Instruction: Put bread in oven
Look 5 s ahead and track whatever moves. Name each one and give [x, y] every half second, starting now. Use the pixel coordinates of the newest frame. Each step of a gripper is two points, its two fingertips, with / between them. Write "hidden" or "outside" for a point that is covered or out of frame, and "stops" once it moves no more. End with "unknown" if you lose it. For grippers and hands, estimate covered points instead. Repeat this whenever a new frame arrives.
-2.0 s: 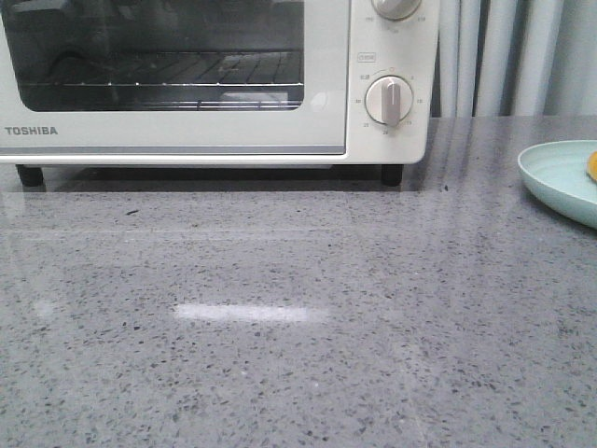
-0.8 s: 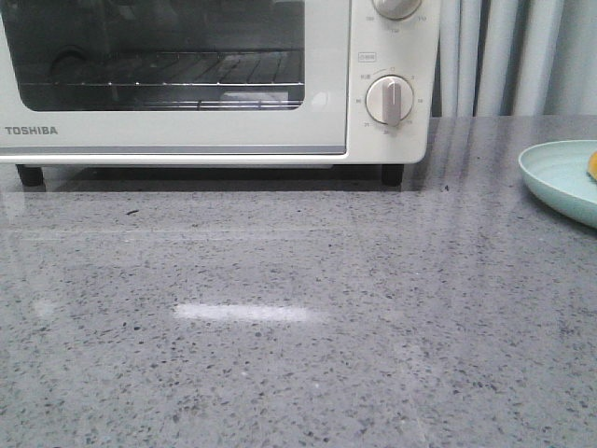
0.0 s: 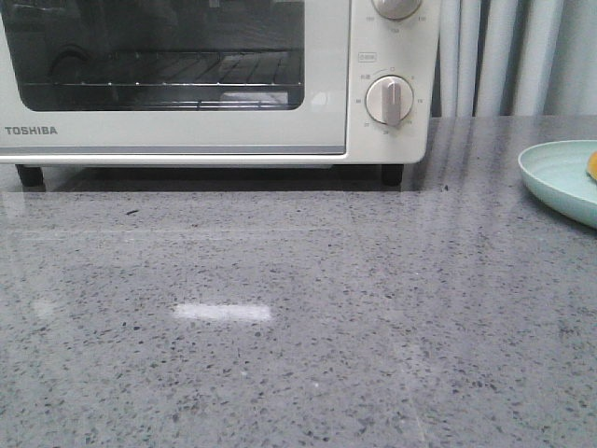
oven door with glass window: [173, 77] [173, 77] [173, 77] [173, 77] [173, 103] [173, 207] stops
golden croissant bread: [593, 166] [593, 166] [593, 166] [593, 166] [593, 166] [593, 166] [593, 166] [593, 166] [590, 112] [562, 20] [425, 70]

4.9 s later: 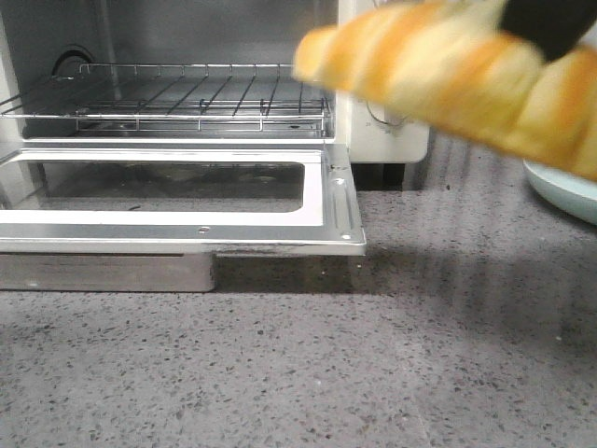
golden croissant bread: [476, 80] [224, 31] [222, 43] [233, 59] [240, 69] stops
black gripper: [550, 56]/[527, 42] [235, 2]/[233, 0] [232, 31]/[235, 21] outside outside outside outside outside outside outside outside

